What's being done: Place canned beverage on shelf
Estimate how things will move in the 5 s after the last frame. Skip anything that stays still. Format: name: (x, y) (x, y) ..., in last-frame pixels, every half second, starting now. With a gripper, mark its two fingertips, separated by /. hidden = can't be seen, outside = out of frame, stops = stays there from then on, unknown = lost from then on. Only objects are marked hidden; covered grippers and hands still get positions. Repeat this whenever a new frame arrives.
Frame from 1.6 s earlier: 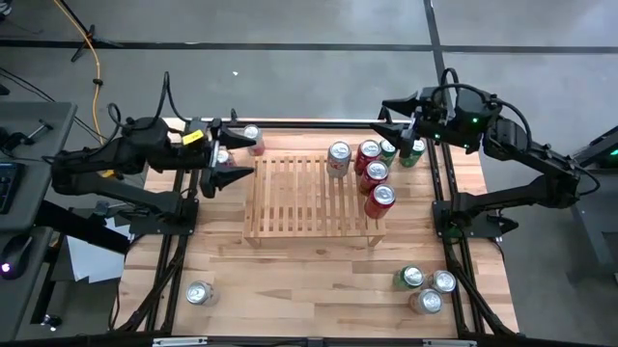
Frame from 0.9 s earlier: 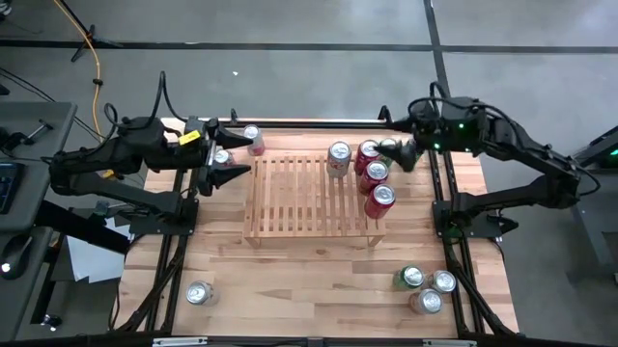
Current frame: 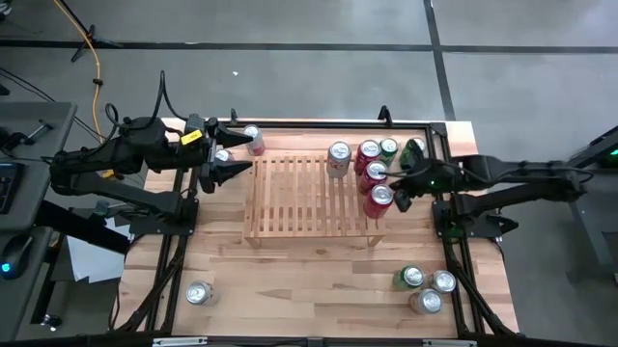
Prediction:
silver Diet Coke can: (202, 294) (202, 294) (202, 294) (202, 294) (202, 294) (202, 294) (202, 294) (210, 288) (230, 274) (258, 208) (279, 176)
robot's left gripper: (253, 139)/(253, 162) (253, 139)/(253, 162) (253, 139)/(253, 162) (258, 159)/(258, 178) (228, 257)/(231, 283) (181, 278)/(189, 304) (193, 274)/(197, 301) (198, 277)/(202, 303) (209, 279)/(214, 298) (253, 174)/(256, 194) (275, 160)/(270, 185)
robot's right gripper: (387, 186)/(388, 186) (385, 178)/(385, 178) (383, 176)/(383, 176) (408, 155)/(408, 155) (417, 140)/(417, 140) (421, 141)/(421, 141) (421, 142)/(421, 142) (421, 142)/(421, 142) (408, 150)/(408, 150) (357, 165)/(354, 150) (314, 175)/(317, 151)

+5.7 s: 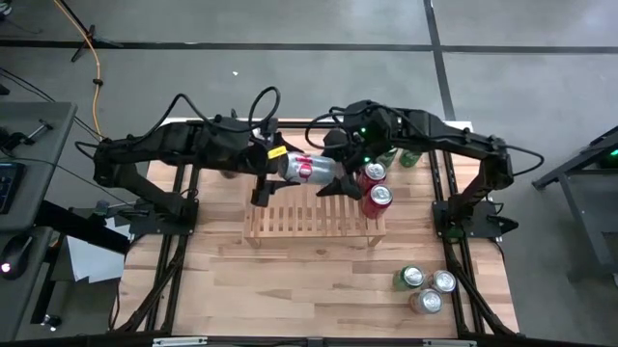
silver Diet Coke can: (309, 169) (311, 168) (319, 155) (287, 127) (280, 139) (278, 141) (266, 134) (302, 158) (338, 183) stops
robot's left gripper: (301, 153)/(298, 178) (300, 153)/(299, 184) (282, 160)/(288, 185) (266, 135)/(271, 155) (273, 123)/(280, 146) (273, 123)/(278, 142) (256, 116)/(264, 133) (321, 160)/(327, 178) (341, 168)/(349, 187) stops
robot's right gripper: (317, 194)/(314, 169) (326, 187)/(322, 168) (322, 172)/(320, 152) (287, 148)/(289, 131) (279, 166)/(280, 148) (281, 167)/(282, 148) (330, 147)/(334, 128) (392, 118)/(402, 100) stops

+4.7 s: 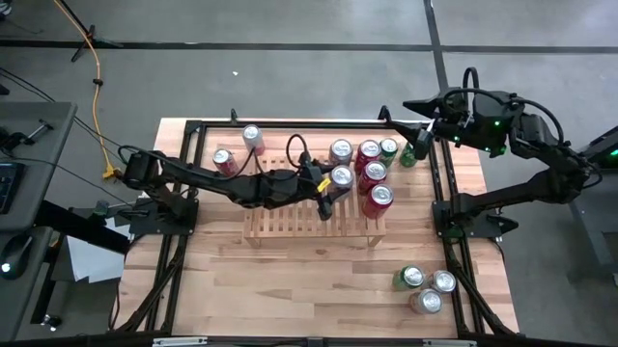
robot's left gripper: (340, 168)/(348, 187) (338, 163)/(350, 187) (294, 129)/(304, 158) (244, 112)/(248, 140) stops
robot's right gripper: (389, 122)/(401, 105) (389, 122)/(401, 105) (388, 126)/(399, 108) (388, 135)/(396, 116) (388, 135)/(396, 116) (388, 133)/(397, 114) (389, 138)/(399, 120) stops

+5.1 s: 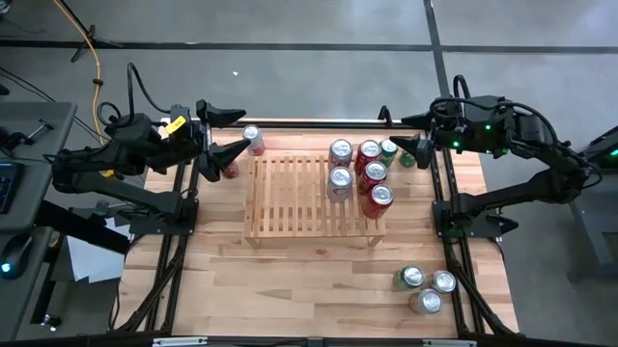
robot's left gripper: (246, 112)/(251, 139) (251, 114)/(257, 142) (253, 114)/(258, 142) (253, 115)/(258, 141) (256, 126)/(260, 145) (256, 140)/(256, 140) stops
robot's right gripper: (389, 137)/(400, 122) (389, 137)/(400, 122) (391, 133)/(402, 117) (395, 129)/(397, 126) (394, 131)/(394, 131) (395, 131)/(395, 131) (392, 141)/(393, 138) (385, 166)/(390, 144) (418, 223)/(424, 208) (447, 274)/(456, 250) (451, 292)/(453, 264)

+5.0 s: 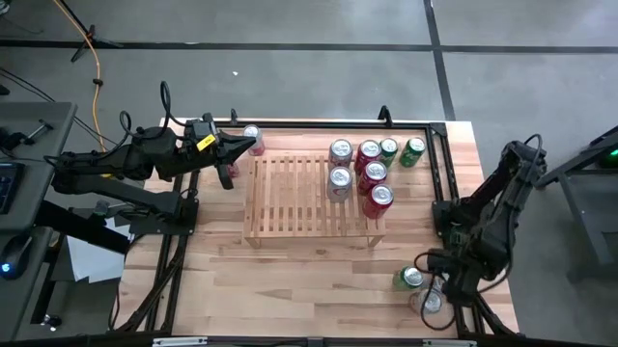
silver Diet Coke can: (439, 282) hidden hidden hidden (436, 280) (426, 273) (362, 243) (332, 219) (306, 199) (300, 198) (296, 197)
robot's left gripper: (256, 138)/(256, 138) (256, 138)/(256, 138) (256, 138)/(256, 139) (255, 138)/(256, 139) (251, 129)/(255, 135) (250, 124)/(258, 142) (272, 142)/(267, 164) (292, 164)/(290, 189) (296, 184)/(294, 208) (292, 192)/(289, 215) (292, 197)/(288, 218)
robot's right gripper: (451, 292)/(453, 264) (445, 296)/(445, 267) (444, 295)/(444, 271) (453, 290)/(453, 269) (448, 282)/(450, 260) (434, 277)/(436, 256) (369, 249)/(371, 227) (332, 206)/(334, 183) (316, 208)/(316, 185) (308, 205)/(308, 182) (305, 203)/(306, 179)

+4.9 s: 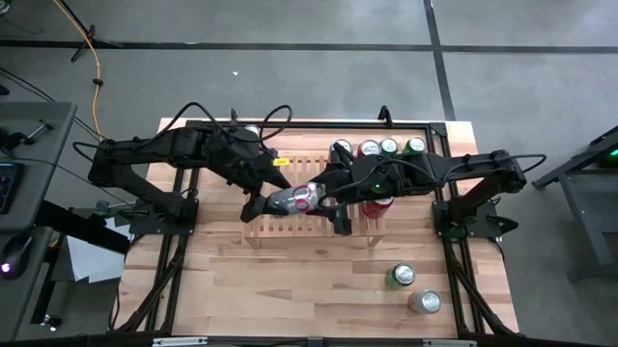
silver Diet Coke can: (296, 200) (295, 188) (294, 186) (293, 184) (285, 170) (264, 147) (289, 145) (306, 144) (313, 144) (332, 172) (346, 222)
robot's left gripper: (292, 196)/(288, 218) (293, 189)/(294, 211) (294, 185)/(294, 208) (295, 185)/(294, 206) (279, 165)/(281, 186) (279, 146)/(281, 163) (305, 143)/(314, 160) (312, 140)/(323, 157) (310, 139)/(323, 163) (267, 126)/(283, 148) (248, 118)/(267, 137)
robot's right gripper: (305, 203)/(306, 179) (303, 195)/(305, 171) (302, 197)/(304, 172) (301, 200)/(303, 168) (318, 185)/(324, 151) (311, 178)/(318, 149) (299, 156)/(307, 133) (297, 151)/(306, 132) (299, 147)/(307, 133) (324, 179)/(326, 158) (342, 230)/(349, 209)

